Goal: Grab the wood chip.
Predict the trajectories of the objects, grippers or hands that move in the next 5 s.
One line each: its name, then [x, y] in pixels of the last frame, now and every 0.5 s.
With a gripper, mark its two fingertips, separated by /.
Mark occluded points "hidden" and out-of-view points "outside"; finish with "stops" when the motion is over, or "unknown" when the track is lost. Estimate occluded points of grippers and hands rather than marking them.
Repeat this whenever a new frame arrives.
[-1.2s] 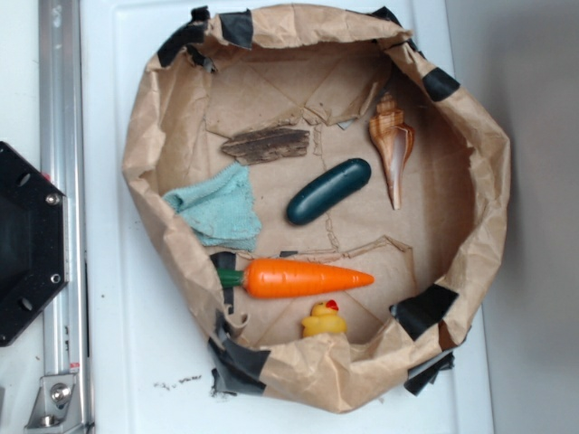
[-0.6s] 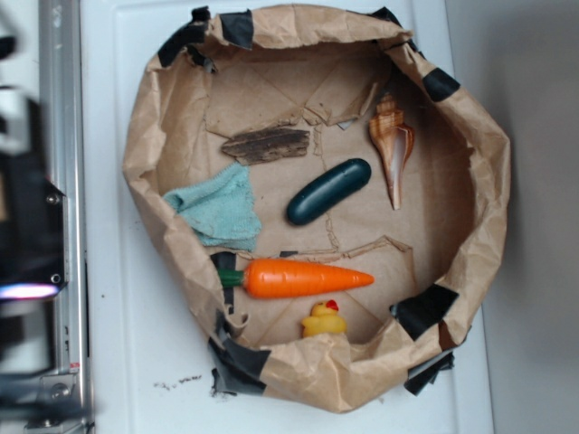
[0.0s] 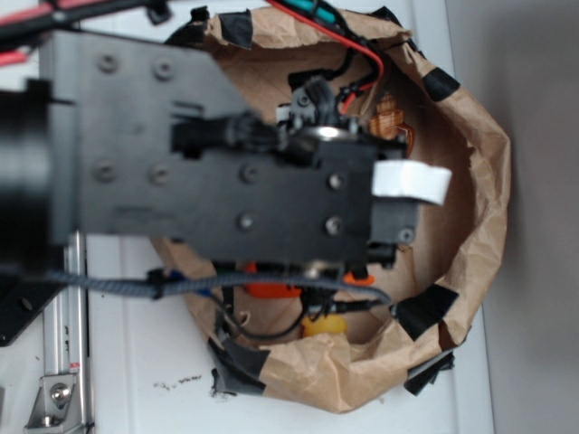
dark green toy cucumber: hidden hidden [328, 191] [328, 191] [328, 191] [328, 191] [338, 187] [363, 179] [368, 176] stops
robot's right gripper: [303, 119]/[321, 211] [278, 111]/[289, 194] [216, 52]/[228, 142] [209, 44]/[223, 128] [229, 71]/[247, 151] [277, 80]/[297, 155] [286, 123]/[297, 197] [317, 121]/[325, 192] [312, 103]/[321, 174] [282, 91]/[290, 163] [263, 75]/[273, 151]

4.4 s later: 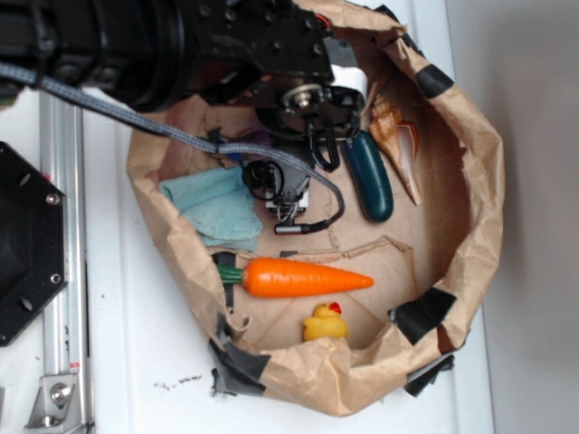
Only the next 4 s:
robot's right gripper: [281, 92]/[291, 164] [266, 74]/[275, 151] [238, 79]/[252, 151] [226, 90]/[251, 156] [252, 109]/[276, 175] [269, 124]/[286, 178] [273, 130]/[285, 173] [276, 127]/[288, 170] [270, 123]/[274, 176]

